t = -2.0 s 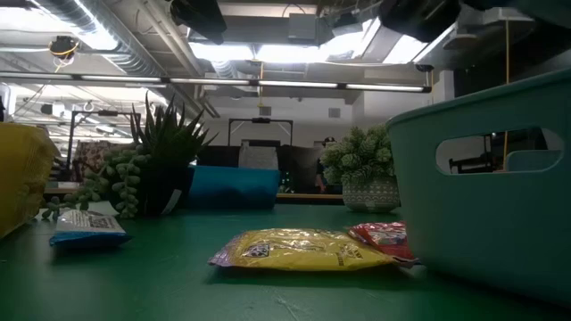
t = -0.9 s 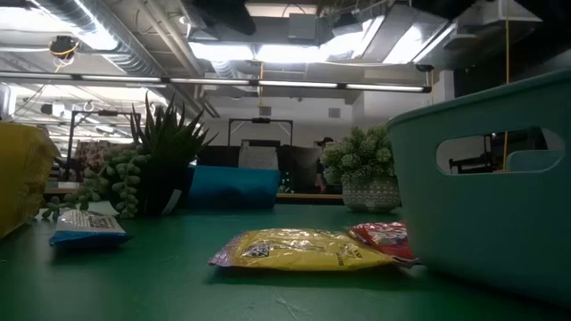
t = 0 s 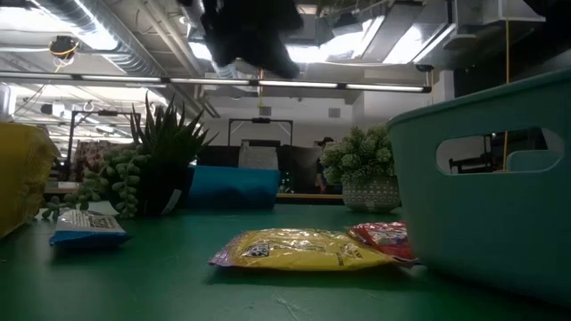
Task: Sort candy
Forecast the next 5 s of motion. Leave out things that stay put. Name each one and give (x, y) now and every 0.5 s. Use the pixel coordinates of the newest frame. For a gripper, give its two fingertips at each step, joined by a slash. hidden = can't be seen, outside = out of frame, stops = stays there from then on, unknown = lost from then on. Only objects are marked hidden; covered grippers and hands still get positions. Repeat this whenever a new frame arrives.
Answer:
yellow candy bag: (305, 250) (305, 250) (321, 249) (328, 239) (333, 219) (338, 160) (210, 37) (19, 55) (13, 114) (13, 123) (13, 123)
robot's left gripper: (294, 72)/(294, 29) (279, 197)/(271, 195) (289, 252)/(280, 261) (281, 256)/(280, 257) (310, 229)/(310, 229) (333, 159)/(333, 159) (210, 26)/(210, 26) outside outside (76, 33)/(66, 19) (135, 29)/(134, 20)
robot's right gripper: outside/(560, 4) outside outside outside outside outside outside outside outside outside/(532, 32) (504, 94)/(448, 108)

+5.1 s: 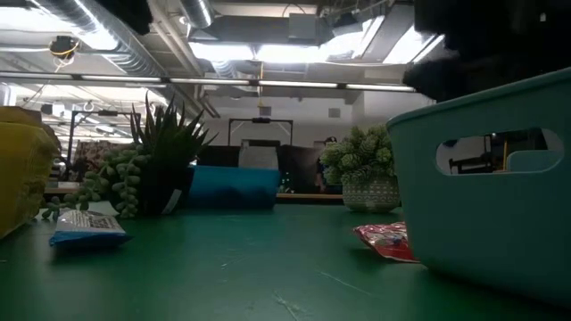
blue and white candy packet: hidden hidden hidden hidden hidden hidden hidden (419, 136) (502, 43) (546, 18) hidden
robot's left gripper: (145, 33)/(147, 24) (175, 41)/(176, 36) (199, 45)/(201, 39) (199, 46)/(202, 41) (199, 46)/(202, 41) (199, 46)/(202, 41) (199, 46)/(202, 41) (200, 46)/(202, 40) (200, 46)/(202, 40) (200, 46)/(202, 40) (200, 44)/(200, 36)
robot's right gripper: (500, 132)/(448, 140) (493, 165)/(445, 169) (472, 198)/(428, 195) (480, 239)/(434, 228) (477, 240)/(446, 233) (473, 238)/(450, 233) (469, 217)/(447, 214) (441, 130)/(420, 134) (564, 27)/(510, 54) outside outside/(551, 35)

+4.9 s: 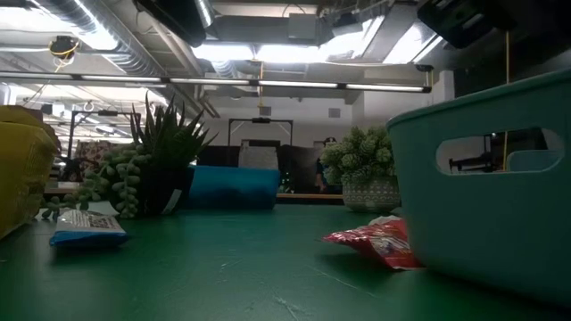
yellow candy bag: (13, 123) (13, 123) (13, 123) hidden hidden hidden hidden (7, 136) stops
blue and white candy packet: (88, 229) (88, 229) (88, 229) (88, 229) (92, 228) (93, 229) (154, 185) (255, 112) hidden hidden hidden
robot's left gripper: (199, 46)/(202, 40) (245, 39)/(239, 17) (200, 135)/(143, 119) (130, 214)/(47, 212) (127, 217)/(45, 218) (120, 240)/(50, 245) (114, 240)/(74, 243) (247, 142)/(222, 138) outside outside outside
robot's right gripper: outside/(560, 30) outside/(548, 37) outside/(548, 38) outside/(547, 39) outside/(542, 41) outside/(542, 41) outside/(565, 34) outside outside outside outside

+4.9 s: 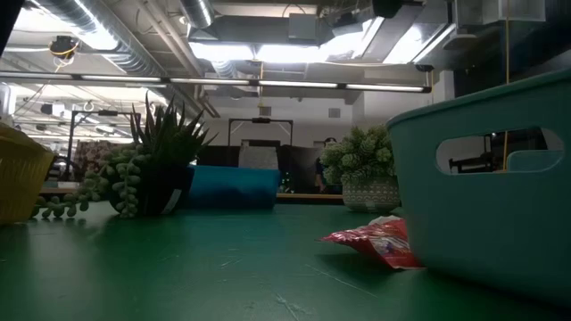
red candy bag: (387, 243) (387, 243) (387, 243) (387, 243) (387, 243) (396, 243) (403, 244) (408, 244) (414, 244) (419, 245) (425, 245)
teal plastic basket: (491, 187) (491, 187) (491, 187) (491, 187) (491, 187) (491, 187) (492, 187) (495, 187) (497, 187) (502, 187) (510, 187)
robot's left gripper: outside outside (422, 87)/(426, 46) (333, 180)/(318, 166) (352, 219)/(334, 219) (373, 246)/(358, 254) (371, 250)/(360, 254) (368, 251)/(368, 251) (373, 189)/(373, 189) (369, 171)/(368, 169) (414, 191)/(419, 178)

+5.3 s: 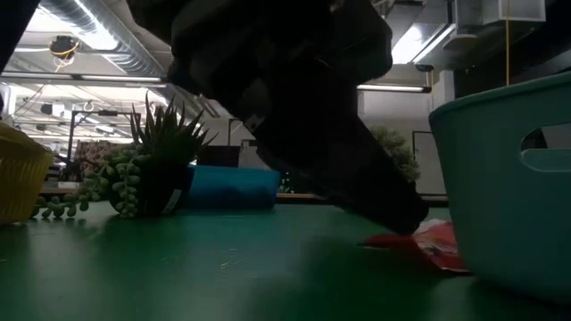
red candy bag: (428, 245) (422, 244) (414, 243) (401, 235) (392, 228) (385, 223) (379, 219) stops
robot's left gripper: (413, 221)/(416, 207) (404, 228)/(406, 220) (390, 238)/(393, 236) (382, 234)/(385, 232) (368, 227)/(375, 226) (360, 217)/(371, 223) (367, 201)/(380, 205) (364, 129)/(374, 127) (281, 31)/(278, 17) (281, 23)/(278, 8) (281, 23)/(278, 8)
robot's right gripper: outside outside outside outside outside outside outside outside outside (390, 136)/(369, 137) (392, 218)/(371, 211)

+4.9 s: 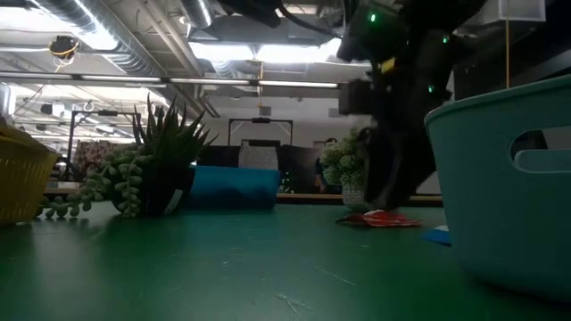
red candy bag: (378, 218) (374, 215) (408, 172) (543, 144) hidden hidden hidden hidden hidden hidden hidden
robot's left gripper: (280, 24)/(277, 9) (281, 23)/(278, 8) (281, 23)/(279, 9) (282, 23)/(279, 8) (282, 23)/(279, 8) (282, 22)/(279, 7) (289, 15)/outside (290, 14)/outside stops
robot's right gripper: (388, 202)/(367, 198) (393, 229)/(380, 225) (423, 158)/(422, 158) outside outside outside outside (462, 22)/(426, 42) (459, 144)/(418, 153) (535, 220)/(468, 222) (508, 229)/(451, 225)

